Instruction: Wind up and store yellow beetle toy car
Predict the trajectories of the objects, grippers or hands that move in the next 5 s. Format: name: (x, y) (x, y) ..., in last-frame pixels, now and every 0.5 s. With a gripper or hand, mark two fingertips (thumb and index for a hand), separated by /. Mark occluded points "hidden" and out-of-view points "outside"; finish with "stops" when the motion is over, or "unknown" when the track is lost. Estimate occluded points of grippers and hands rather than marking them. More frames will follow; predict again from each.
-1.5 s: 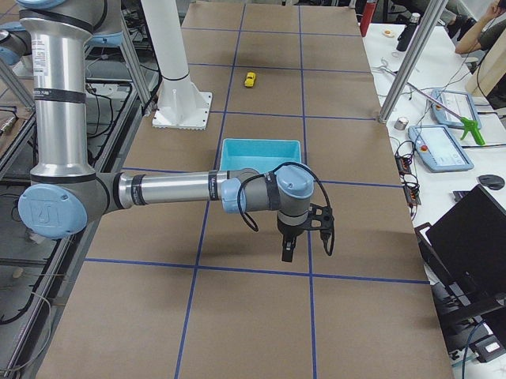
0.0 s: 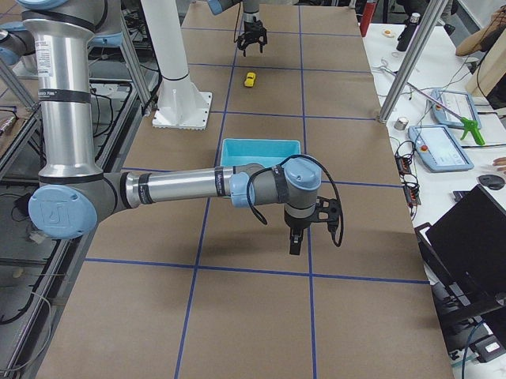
human hand: (496, 159)/(493, 163) (493, 165)/(487, 169) (490, 171)/(481, 175) (488, 174)/(479, 178) (488, 174)/(479, 178) (491, 172)/(483, 177) (493, 171)/(485, 176) outside outside outside outside
robot's left gripper: (262, 52)/(247, 55) (251, 60)/(234, 62) (254, 68)/(238, 67) (260, 73)/(244, 72) (262, 75)/(246, 74) (259, 78)/(244, 76) (258, 80)/(244, 78) (258, 81)/(244, 80) (257, 82)/(245, 80) (256, 79)/(247, 79) (263, 66)/(254, 66)

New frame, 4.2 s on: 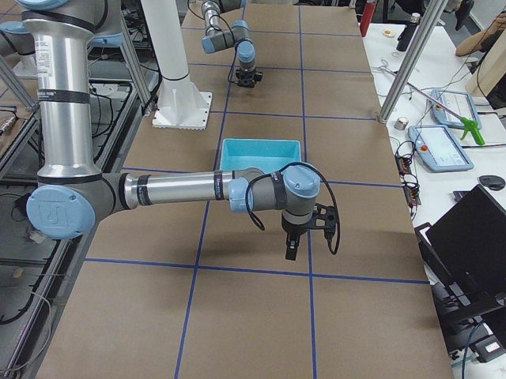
robot's left gripper: (256, 82)/(246, 80) (258, 74)/(250, 73) (272, 63)/(263, 62) (289, 62)/(280, 62) (293, 68)/(284, 67) stops
robot's right gripper: (294, 231)/(290, 257) (293, 232)/(289, 258) (292, 232)/(289, 258) (291, 234)/(287, 260) (290, 235)/(286, 261) (289, 236)/(285, 262) (289, 236)/(285, 262) (289, 236)/(285, 262) (289, 236)/(284, 262) (289, 236)/(285, 262) (286, 237)/(281, 263)

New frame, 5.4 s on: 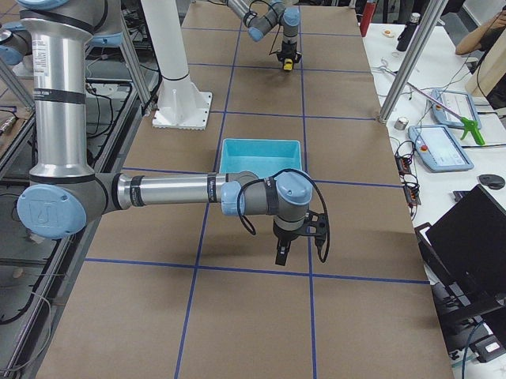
yellow beetle toy car: (288, 64) (288, 63) (287, 61) (287, 59) (287, 57) (287, 55) (287, 53) (287, 51) stops
robot's left gripper: (293, 67)/(285, 66) (292, 66)/(284, 65) (291, 64)/(284, 63) (291, 62)/(283, 61) (291, 59)/(284, 58) (291, 58)/(283, 57) (291, 56)/(283, 55) (290, 55)/(282, 54) (290, 52)/(283, 51) stops
robot's right gripper: (285, 236)/(280, 262) (288, 228)/(284, 253) (283, 231)/(278, 256) (278, 234)/(272, 260) (278, 235)/(272, 260) (278, 236)/(272, 262) stops

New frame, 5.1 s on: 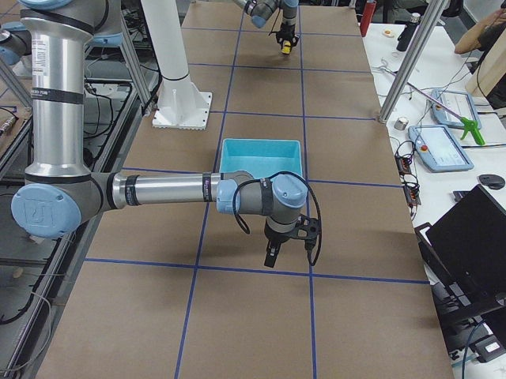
yellow beetle toy car: (286, 47) (268, 84) (249, 121) (240, 141) stops
robot's left gripper: (291, 50)/(283, 48) (299, 42)/(285, 42) (300, 35)/(287, 38) (300, 25)/(291, 31) (301, 16)/(295, 23) (296, 3)/(294, 10) outside outside stops
robot's right gripper: (275, 238)/(269, 264) (275, 239)/(269, 264) (276, 237)/(270, 263) (282, 228)/(280, 254) (288, 170)/(290, 192) (261, 107)/(264, 128) (233, 91)/(240, 109) (225, 100)/(239, 113) (225, 115)/(243, 120) (232, 123)/(250, 126) (235, 129)/(253, 131)

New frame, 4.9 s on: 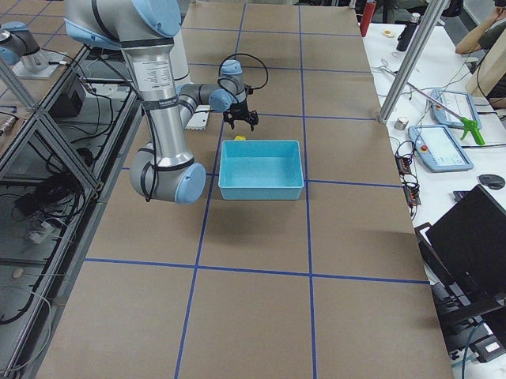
yellow beetle toy car: (240, 141) (240, 141) (240, 141) (239, 141) (238, 140) (240, 135) (256, 121) (262, 124) (260, 142) (258, 161) (257, 172)
robot's right gripper: (235, 129)/(253, 131) (234, 133)/(252, 135) (232, 136)/(250, 139) (230, 139)/(248, 141) (230, 141)/(245, 143) (236, 137)/(244, 139) (251, 115)/(260, 117) (268, 116)/(278, 118) (260, 144)/(271, 144) (254, 165)/(264, 165) (250, 172)/(261, 173)

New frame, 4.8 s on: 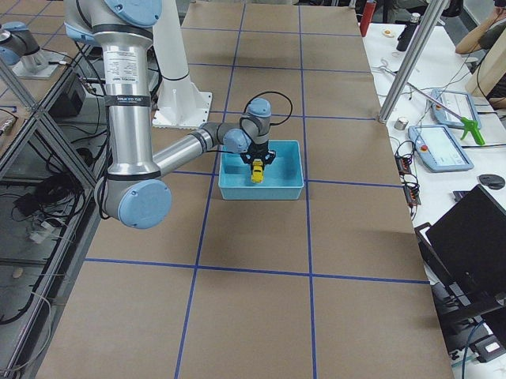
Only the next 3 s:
robot's right gripper: (251, 171)/(262, 172) (246, 167)/(265, 168) (248, 149)/(270, 152) (265, 145)/(284, 158) (282, 180)/(293, 202) (281, 215)/(287, 239) (281, 226)/(284, 253)

